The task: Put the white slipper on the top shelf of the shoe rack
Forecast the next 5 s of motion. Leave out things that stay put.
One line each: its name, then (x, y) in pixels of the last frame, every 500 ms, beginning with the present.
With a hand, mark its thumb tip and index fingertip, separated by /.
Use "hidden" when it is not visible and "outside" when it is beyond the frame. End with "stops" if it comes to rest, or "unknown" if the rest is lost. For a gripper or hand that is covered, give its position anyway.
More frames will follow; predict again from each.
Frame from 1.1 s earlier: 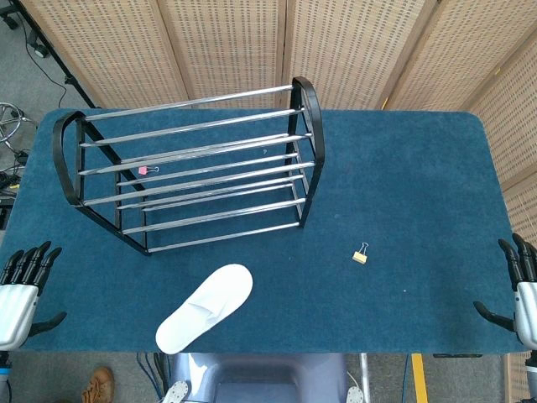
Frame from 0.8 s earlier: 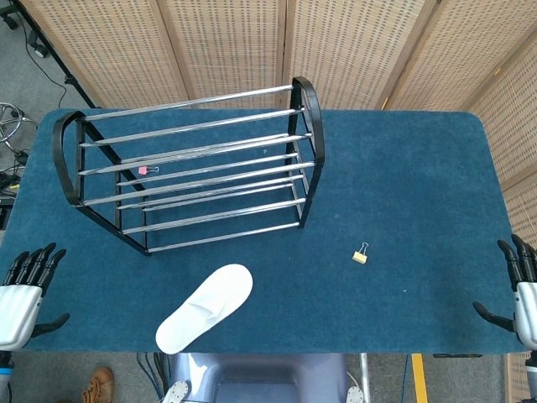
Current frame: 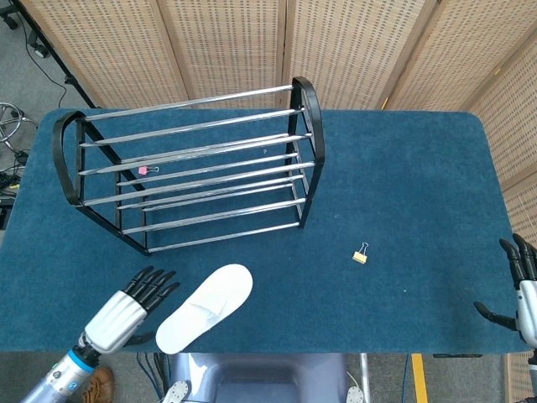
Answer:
white slipper: (206, 308) (206, 308) (206, 308) (206, 308) (210, 310) (215, 312) (219, 301) (215, 274) (203, 247) (199, 233) (188, 221)
left robot hand: (154, 334)/(179, 285) (190, 318)/(221, 276) (208, 310)/(239, 277) (212, 308)/(238, 283) (215, 309)/(235, 292) (215, 311)/(234, 295) (219, 301)/(239, 286) (217, 273)/(236, 258) (206, 241)/(223, 223) (202, 216)/(215, 198) (195, 191)/(198, 172)

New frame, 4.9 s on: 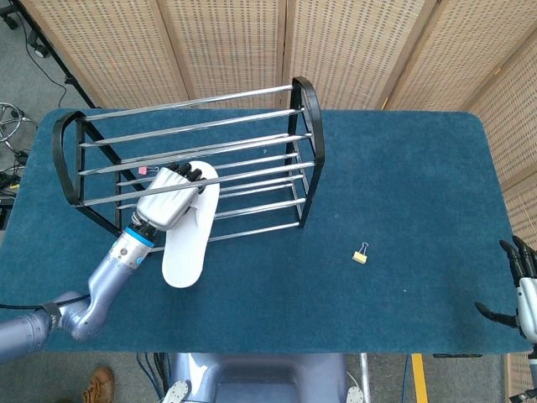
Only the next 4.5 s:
white slipper: (190, 223) (178, 211) (161, 200) (160, 200) (160, 200) (160, 201) stops
left robot hand: (199, 192)/(201, 173) (180, 185)/(189, 167) (167, 170)/(167, 148) (169, 170)/(170, 147) (164, 176)/(171, 145) (159, 196)/(176, 165) (168, 208)/(186, 180) (180, 226)/(202, 198) (197, 259)/(224, 232) (164, 299)/(194, 260)

